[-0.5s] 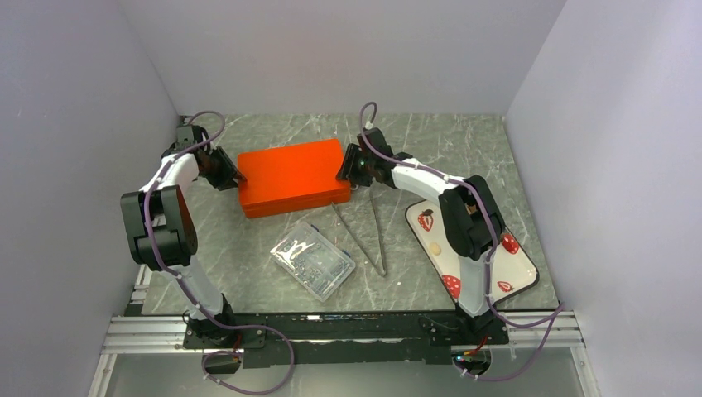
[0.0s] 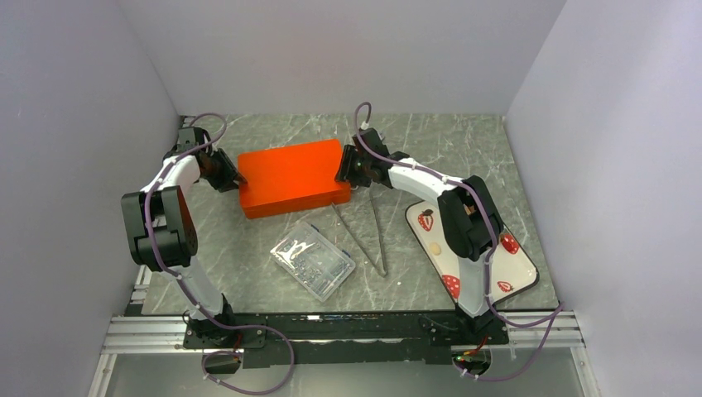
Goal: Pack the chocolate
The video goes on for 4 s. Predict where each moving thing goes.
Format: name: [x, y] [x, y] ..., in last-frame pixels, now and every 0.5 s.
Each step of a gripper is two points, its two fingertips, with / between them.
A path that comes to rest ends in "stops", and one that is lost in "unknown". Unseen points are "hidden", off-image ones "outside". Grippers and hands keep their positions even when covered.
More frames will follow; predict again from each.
robot's left gripper: [240, 186]/[246, 181] [240, 187]/[246, 181] [240, 187]/[247, 181] [240, 187]/[246, 181] [240, 187]/[247, 181] [240, 187]/[247, 181] [240, 186]/[247, 180] [228, 167]/[253, 154] [253, 155]/[285, 154]
robot's right gripper: [335, 179]/[349, 182] [338, 180]/[350, 183] [343, 179]/[360, 182] [340, 166]/[342, 166] [346, 182]/[347, 182] [335, 141]/[336, 141] [335, 145]/[335, 145] [328, 131]/[344, 132] [352, 122]/[383, 125]

